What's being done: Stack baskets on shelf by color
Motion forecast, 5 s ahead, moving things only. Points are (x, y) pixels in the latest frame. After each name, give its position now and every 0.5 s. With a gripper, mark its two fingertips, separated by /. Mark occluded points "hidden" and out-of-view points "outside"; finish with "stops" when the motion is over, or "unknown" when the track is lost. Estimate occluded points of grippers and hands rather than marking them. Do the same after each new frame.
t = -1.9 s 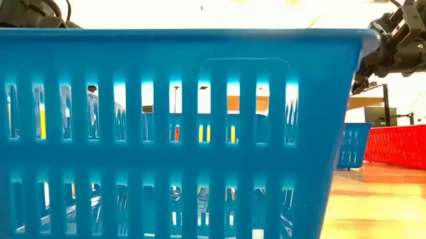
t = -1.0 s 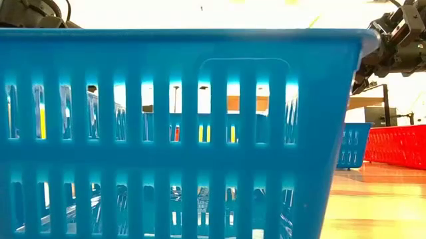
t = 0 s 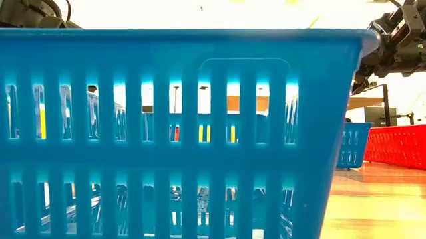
robot's left gripper: (122, 84)/(119, 76) (123, 85)/(121, 77) (128, 67)/(129, 53) (135, 32)/(138, 19) (164, 32)/(168, 23) (196, 49)/(201, 40) (201, 80)/(208, 70) (196, 100)/(204, 91) (201, 73)/(210, 64) (193, 98)/(202, 92) (192, 119)/(202, 114)

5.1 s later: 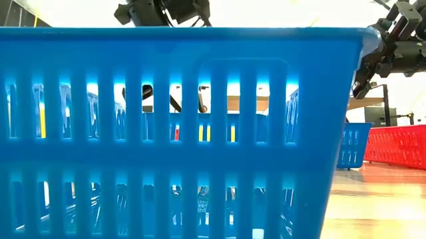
yellow plastic basket: (221, 135) (221, 135) (221, 135) (228, 93) (235, 50) (233, 37) hidden hidden hidden (246, 79) (247, 81)
robot's left gripper: (191, 119)/(202, 114) (191, 134)/(202, 129) (195, 138)/(197, 137) (203, 121)/(203, 121) (219, 59)/(219, 59) (213, 36)/(213, 36) (217, 49)/(217, 49) (223, 67)/(223, 67) (225, 76)/(225, 76) (225, 81)/(225, 81) (226, 80)/(227, 80)
robot's right gripper: (330, 56)/(326, 64) (330, 56)/(326, 64) (330, 56)/(326, 64) (330, 56)/(326, 64) (330, 56)/(326, 64) (330, 62)/(326, 70) (328, 66)/(326, 74) stops

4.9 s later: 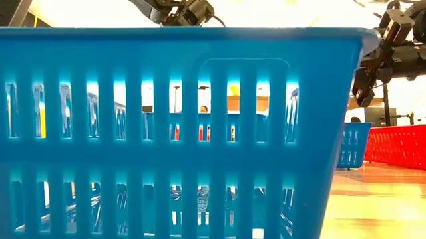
robot's left gripper: (226, 81)/(226, 81) (226, 80)/(229, 78) (225, 80)/(228, 78) (225, 73)/(228, 70) (224, 46)/(226, 44) (212, 38)/(213, 37) (205, 39)/(206, 38) (203, 37)/(204, 36) stops
robot's right gripper: (328, 65)/(326, 74) (328, 65)/(326, 74) (328, 65)/(326, 74) (330, 49)/(326, 58) (339, 9)/(333, 20) outside/(333, 11) (335, 3)/(331, 15) (343, 21)/(337, 33) (348, 41)/(339, 53) (396, 85)/(385, 93) outside

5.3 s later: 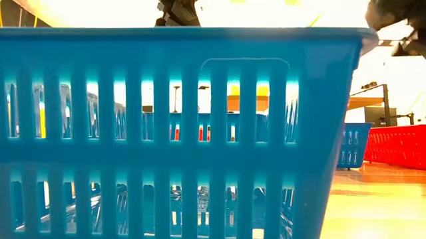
red plastic basket: (400, 146) (400, 146) (400, 146) (400, 146) (393, 120) (385, 95) (376, 73) (361, 67) (346, 61) (337, 58) (344, 69)
robot's right gripper: outside outside outside outside outside outside (377, 36)/(377, 36) (352, 25)/(352, 25) (348, 36)/(348, 36) (349, 49)/(349, 49) (348, 63)/(348, 63)

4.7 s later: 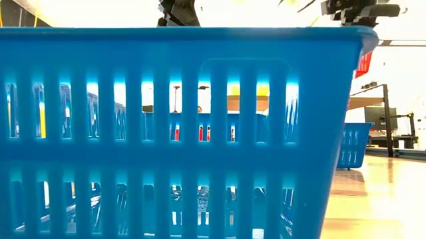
red plastic basket: (341, 61) (346, 74) (348, 81) (349, 85) stops
robot's left gripper: (201, 38)/(201, 38) (201, 38)/(202, 38) (201, 38)/(202, 38) (201, 38)/(202, 38) (201, 39)/(202, 37) (212, 27)/(216, 20) (235, 15)/(238, 8) (200, 38)/(201, 34) (173, 45)/(172, 42) (141, 54)/(139, 52) (135, 53)/(132, 50)
robot's right gripper: (349, 55)/(349, 55) (349, 66)/(349, 66) (349, 74)/(349, 74) (350, 74)/(348, 75) (337, 54)/(336, 55) (333, 33)/(334, 36) (329, 28)/(331, 31) (328, 17)/(330, 22) (326, 20)/(326, 27) (325, 24)/(321, 40) (341, 81)/(332, 90)

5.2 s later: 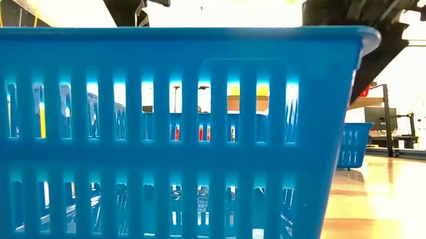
blue plastic basket: (336, 145) (342, 145) (329, 104) (299, 44) (292, 17) (298, 28) hidden (303, 80) stops
robot's left gripper: (135, 53)/(132, 50) (135, 53)/(133, 50) (136, 53)/(134, 50) (137, 53)/(135, 50) (137, 53)/(136, 49) (137, 53)/(136, 50) (137, 53)/(136, 49) (137, 53)/(136, 49) (137, 53)/(136, 50) (135, 53)/(133, 49) (124, 56)/(125, 55)
robot's right gripper: (344, 108)/(336, 114) (353, 143)/(352, 143) (346, 83)/(346, 83) (338, 17)/(338, 17) outside (319, 23)/(319, 23) (313, 52)/(313, 52) (309, 74)/(309, 74) (310, 78)/(310, 78) (311, 74)/(308, 74) (310, 45)/(309, 47)

